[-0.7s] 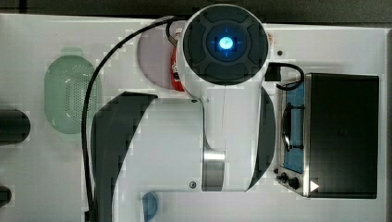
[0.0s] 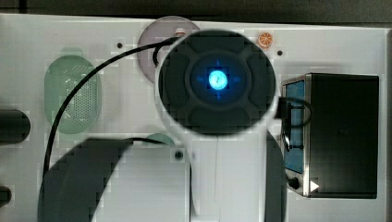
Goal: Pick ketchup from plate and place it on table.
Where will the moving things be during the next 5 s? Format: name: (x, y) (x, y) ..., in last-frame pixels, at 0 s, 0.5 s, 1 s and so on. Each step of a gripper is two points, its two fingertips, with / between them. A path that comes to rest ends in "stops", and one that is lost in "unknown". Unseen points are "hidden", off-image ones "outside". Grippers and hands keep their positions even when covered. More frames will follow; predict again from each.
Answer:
red ketchup bottle: (179, 61) hidden hidden hidden hidden (177, 55) (178, 54) hidden (224, 79) (225, 108) (215, 120)
gripper: (218, 134)/(184, 101) (205, 99)/(174, 83) (200, 95)/(173, 89) (195, 75)/(169, 73) (190, 72)/(168, 72) (189, 70)/(172, 69) (194, 75)/(176, 74) (211, 70)/(187, 65) (238, 105)/(213, 96) (230, 142)/(211, 134) (218, 137)/(200, 130)

